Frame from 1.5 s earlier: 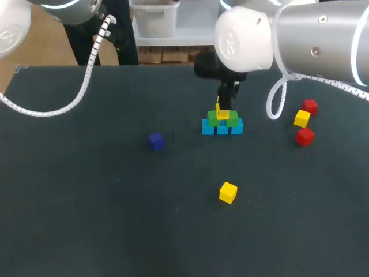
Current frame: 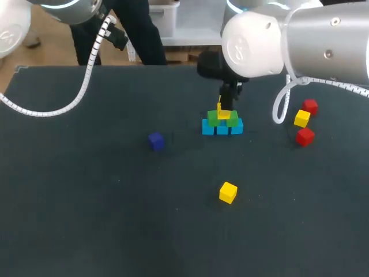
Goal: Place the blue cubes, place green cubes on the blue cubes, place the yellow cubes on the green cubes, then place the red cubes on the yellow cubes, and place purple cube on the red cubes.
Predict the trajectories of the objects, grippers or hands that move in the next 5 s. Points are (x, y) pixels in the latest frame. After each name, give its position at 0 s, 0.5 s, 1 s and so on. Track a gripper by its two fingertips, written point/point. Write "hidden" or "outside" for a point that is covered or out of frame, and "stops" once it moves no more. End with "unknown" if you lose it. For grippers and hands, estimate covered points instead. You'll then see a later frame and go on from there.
robot's right gripper: (224, 114)/(223, 106) (224, 115)/(223, 106) (224, 120)/(222, 98) (242, 120)/(243, 97) (270, 129)/(274, 106) (282, 132)/(290, 110) (289, 133)/(300, 112) (292, 133)/(304, 114) (289, 134)/(301, 115) (289, 134)/(301, 113) (293, 127)/(306, 107)

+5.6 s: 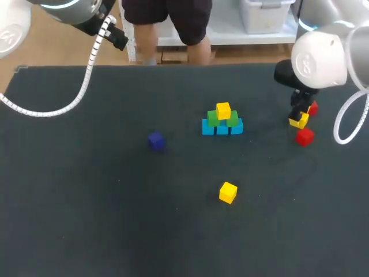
yellow cube: (301, 119) (298, 121) (281, 110) (266, 108) (251, 107) (241, 108) (238, 109) stops
robot's right gripper: (296, 125)/(304, 115) (296, 122)/(300, 115) (281, 111)/(282, 103) (262, 106)/(261, 98) (246, 106)/(244, 98) (240, 109)/(239, 101) (238, 111)/(237, 104) stops

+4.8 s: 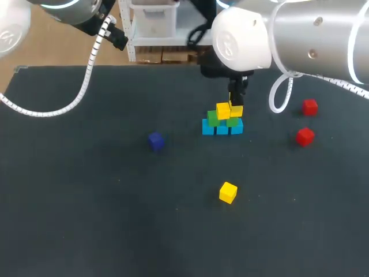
robot's right gripper: (236, 110)/(234, 102) (236, 113)/(234, 102) (240, 115)/(237, 93) (263, 108)/(264, 86) (286, 113)/(290, 89) (313, 89)/(324, 62) (325, 79)/(342, 53) (328, 73)/(348, 47) (324, 73)/(347, 52) (321, 62)/(347, 41) (322, 64)/(348, 42)

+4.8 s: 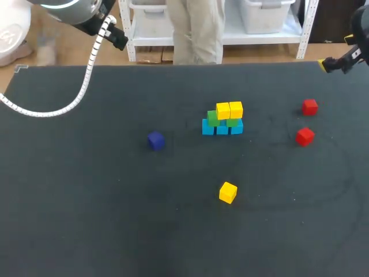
robot's left gripper: (82, 25)/(117, 45) (82, 25)/(117, 45) (83, 19)/(117, 39) (114, 33)/(143, 61) (124, 72)/(136, 109) (149, 90)/(142, 128) (168, 100)/(161, 136) (178, 99)/(172, 134) (174, 102)/(165, 137) (209, 124)/(194, 154) (216, 136)/(208, 164)

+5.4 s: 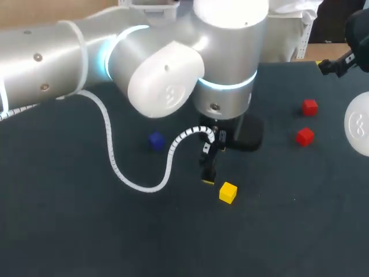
yellow cube: (228, 193) (228, 193) (228, 193) (228, 193) (229, 191) (216, 181) (209, 159) (205, 135) (204, 117) (207, 113) (210, 110)
robot's left gripper: (220, 148)/(210, 179) (229, 157)/(216, 186) (234, 168)/(218, 195) (237, 175)/(222, 200) (233, 182)/(226, 194) (222, 176)/(218, 185) (202, 151)/(200, 160) (197, 124)/(195, 133) (205, 108)/(204, 117) (206, 106)/(206, 115) (209, 102)/(210, 111)

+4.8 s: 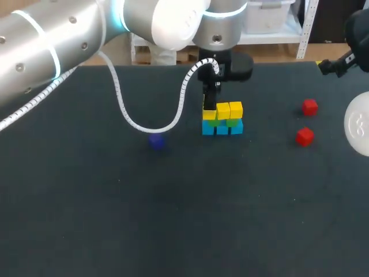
robot's left gripper: (209, 103)/(209, 112) (209, 101)/(210, 109) (210, 101)/(211, 109) (210, 101)/(211, 109) (210, 102)/(211, 110) (209, 94)/(211, 117) (197, 85)/(200, 110) (177, 81)/(185, 109) (152, 63)/(164, 94) (128, 47)/(144, 78) (113, 54)/(131, 85)

